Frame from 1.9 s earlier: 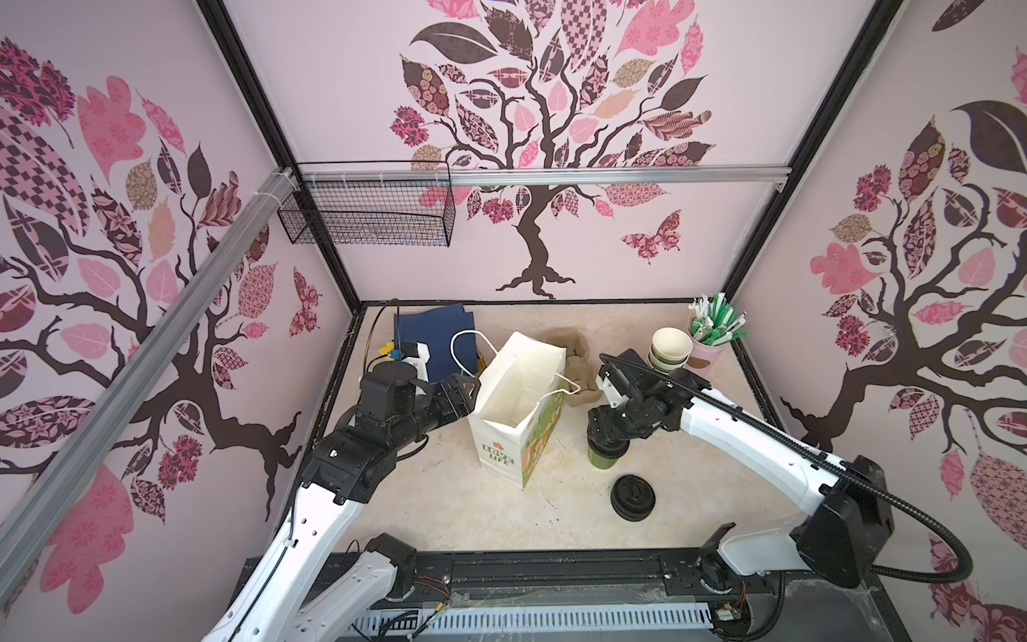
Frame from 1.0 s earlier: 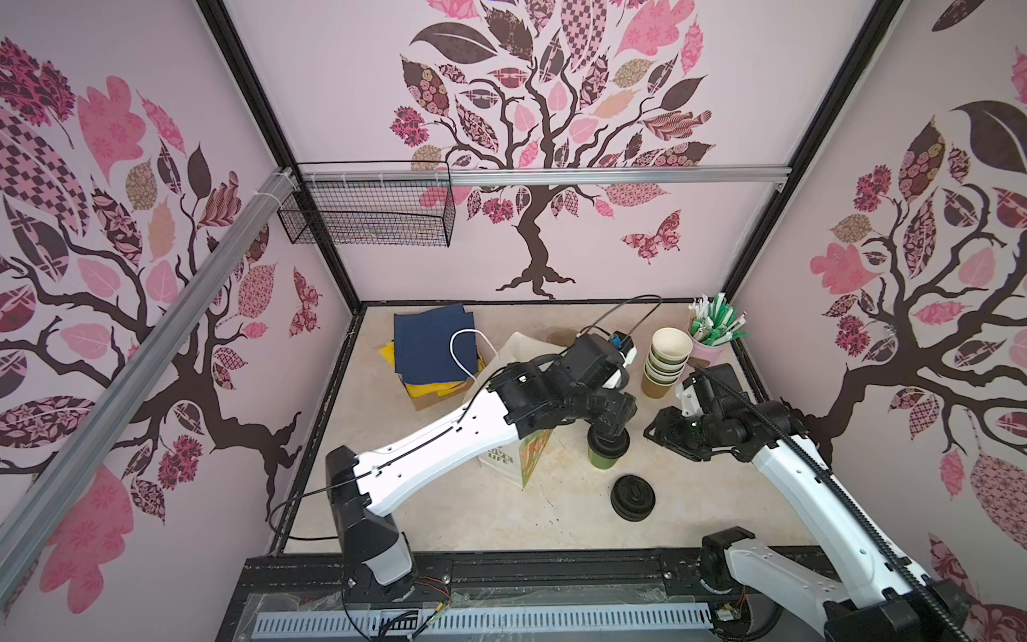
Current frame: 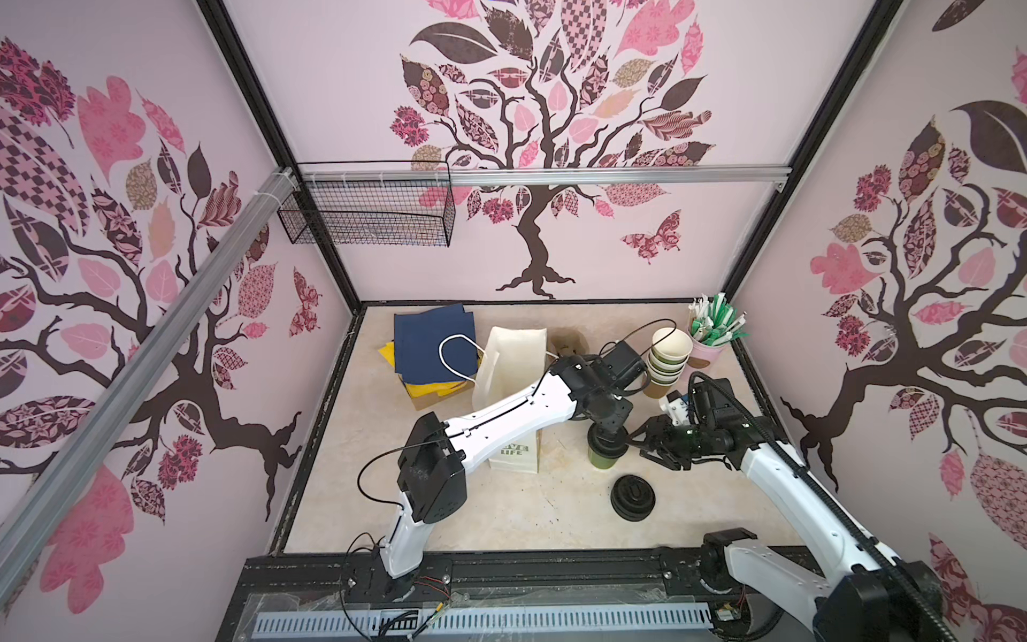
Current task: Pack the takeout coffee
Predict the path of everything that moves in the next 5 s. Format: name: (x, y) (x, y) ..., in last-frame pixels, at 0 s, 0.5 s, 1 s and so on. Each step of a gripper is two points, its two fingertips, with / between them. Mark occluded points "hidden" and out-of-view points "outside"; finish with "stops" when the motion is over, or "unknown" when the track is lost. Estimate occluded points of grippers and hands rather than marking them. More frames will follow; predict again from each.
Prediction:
robot's right gripper: (626, 440)/(639, 453) (621, 439)/(634, 451) (619, 441)/(629, 450) (621, 438)/(633, 448) (625, 451)/(635, 459) (620, 454)/(630, 461) (620, 452)/(626, 457) (626, 438)/(631, 442) (625, 424)/(630, 429) stops

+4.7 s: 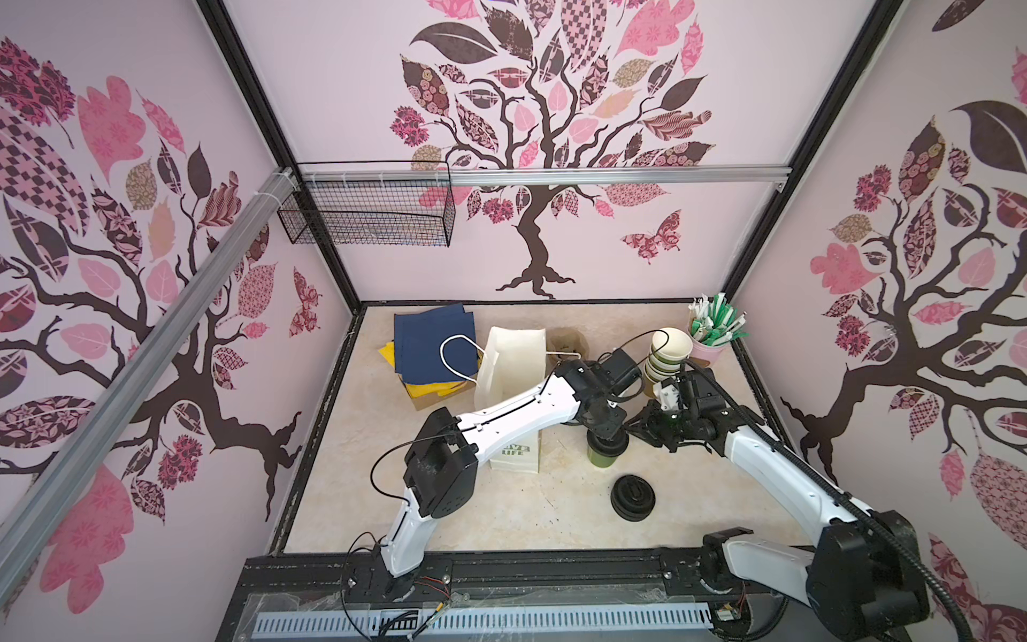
robot's left gripper: (596, 418)/(607, 426) (595, 418)/(606, 425) (596, 412)/(610, 422) (605, 391)/(621, 402) (531, 297)/(556, 301) (421, 327)/(446, 318) (419, 344)/(444, 333) (419, 344)/(444, 333) (420, 346)/(445, 335) (422, 348)/(447, 337) (428, 358)/(452, 347)
robot's right gripper: (623, 427)/(627, 431) (625, 426)/(631, 432) (635, 415)/(645, 422) (645, 417)/(656, 424) (675, 374)/(697, 381) (679, 333)/(708, 343) (680, 345)/(700, 352) (683, 344)/(691, 347) (689, 347)/(690, 347) (694, 339)/(696, 339) (705, 324)/(706, 325)

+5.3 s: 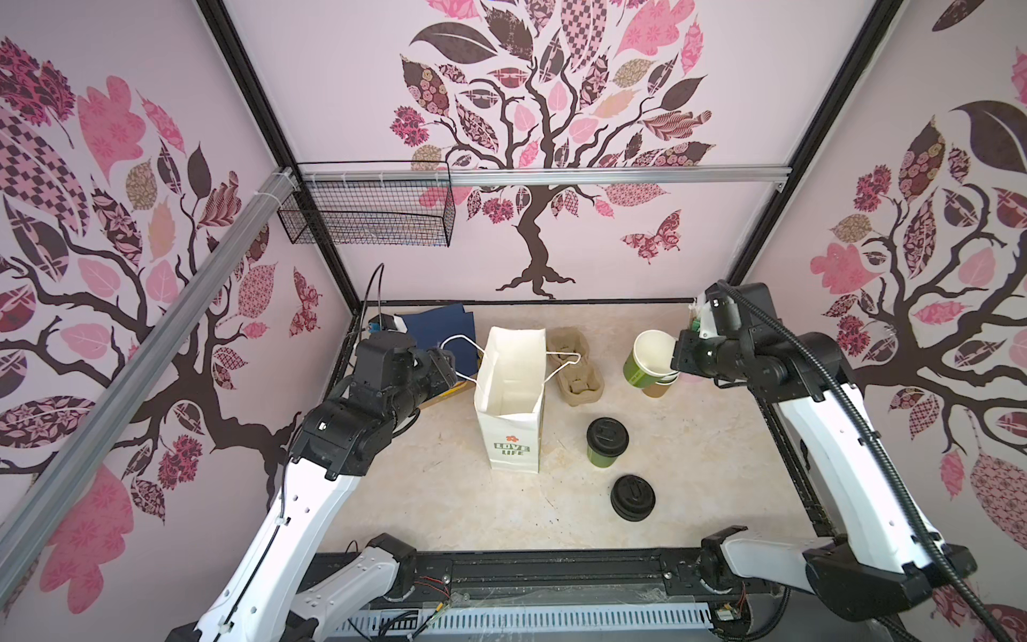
green paper cup: (648, 360) (594, 485) (572, 495) stops
black cup lid: (632, 496) (632, 496) (632, 496) (632, 496) (632, 496) (632, 496) (632, 496) (632, 496) (632, 493) (637, 487) (642, 469)
robot's left gripper: (428, 367)/(452, 355) (418, 380)/(441, 366) (398, 424)/(419, 407) (396, 435)/(416, 417) (401, 435)/(421, 416) (406, 433)/(426, 415) stops
robot's right gripper: (675, 353)/(677, 353) (611, 468)/(612, 467) (582, 487)/(583, 486) (579, 485)/(581, 484) (576, 480)/(595, 472) (627, 493)/(660, 493) (618, 491)/(654, 492) (619, 492)/(654, 494) (619, 488)/(651, 492) (626, 484)/(657, 488) (636, 455)/(667, 458)

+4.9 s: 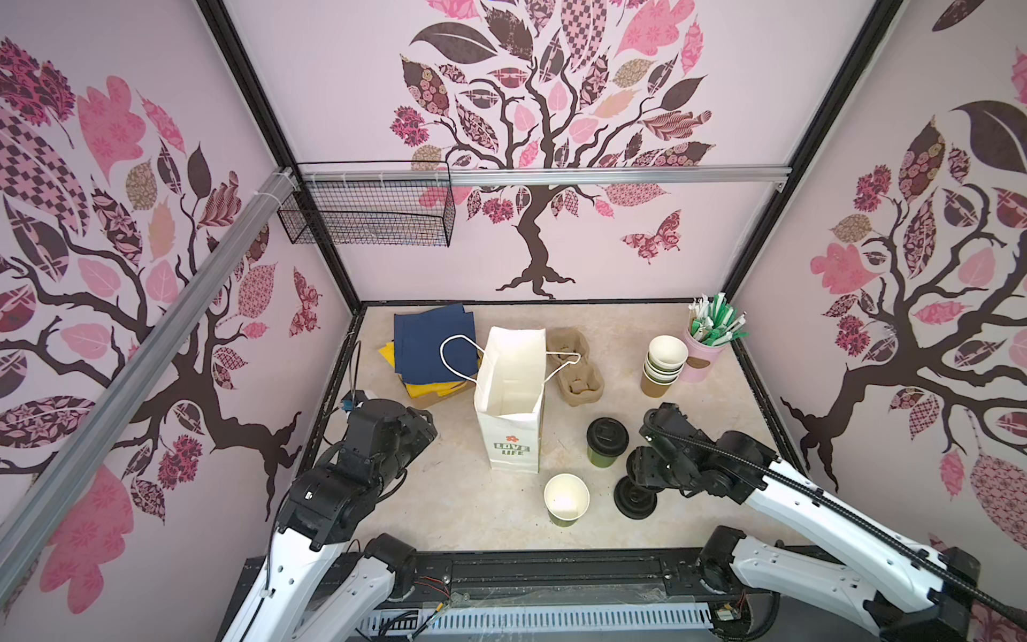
black cup lid: (647, 469) (625, 469) (603, 469) (583, 479) (573, 492) (567, 497) stops
robot's right gripper: (635, 466)/(666, 470) (632, 431)/(663, 422) (602, 473)/(619, 447) (579, 497)/(587, 466) (575, 507)/(580, 473) (570, 516)/(574, 481) stops

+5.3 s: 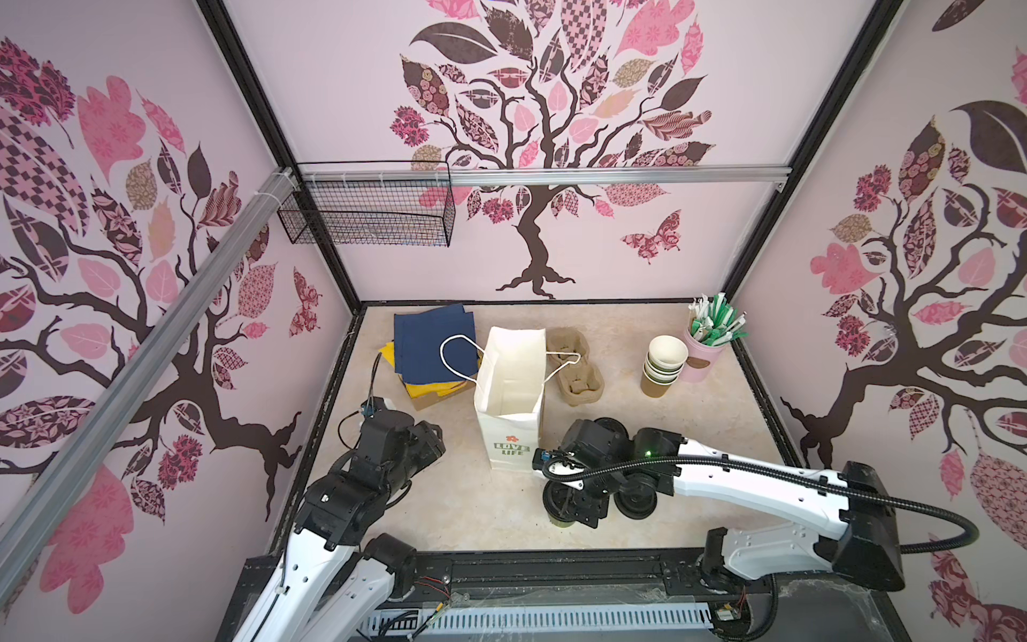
robot's left gripper: (418, 444)/(441, 429) (420, 444)/(443, 429) (426, 443)/(449, 429) (426, 444)/(448, 429) (426, 444)/(448, 429) (433, 443)/(455, 430) (436, 442)/(459, 430) (436, 442)/(459, 430) (434, 441)/(458, 429) (415, 386)/(442, 374) (424, 376)/(452, 366)
robot's right gripper: (563, 517)/(570, 478) (562, 496)/(577, 466) (574, 499)/(595, 488) (574, 503)/(594, 493) (571, 504)/(590, 495) (572, 506)/(598, 492) (563, 506)/(592, 489) (563, 508)/(590, 492) (569, 461)/(599, 446) (619, 381)/(648, 383) (579, 364)/(605, 363)

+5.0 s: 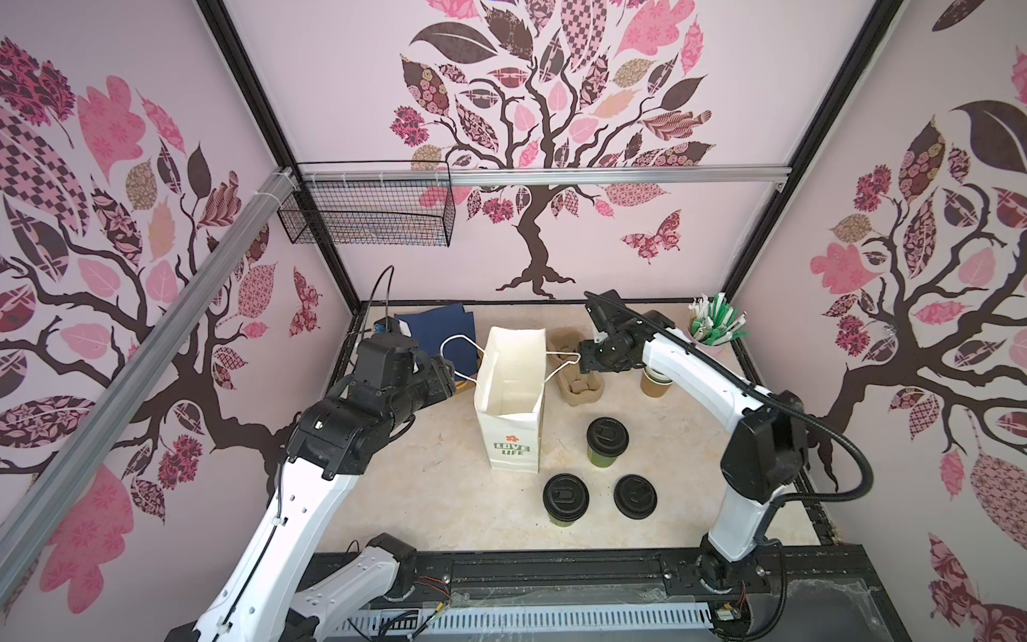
brown pulp cup carrier: (573, 364) (573, 364) (573, 364) (573, 364) (573, 364) (573, 363) (574, 360) (582, 351) (599, 341) (632, 361) (650, 364)
robot's left gripper: (424, 376)/(452, 366) (431, 371)/(459, 360) (431, 371)/(458, 360) (430, 370)/(458, 360) (430, 370)/(458, 360) (429, 370)/(457, 360) (425, 369)/(453, 358) (403, 366)/(434, 351) (433, 358)/(461, 341) (459, 374)/(484, 365) (476, 373)/(482, 371)
robot's right gripper: (579, 364)/(605, 363) (561, 356)/(582, 354) (564, 361)/(582, 358) (563, 360)/(579, 358) (565, 361)/(580, 359) (566, 361)/(579, 360) (566, 354)/(577, 353) (572, 351)/(583, 350) (591, 332)/(603, 331) (625, 357)/(638, 357) (640, 361)/(654, 361)

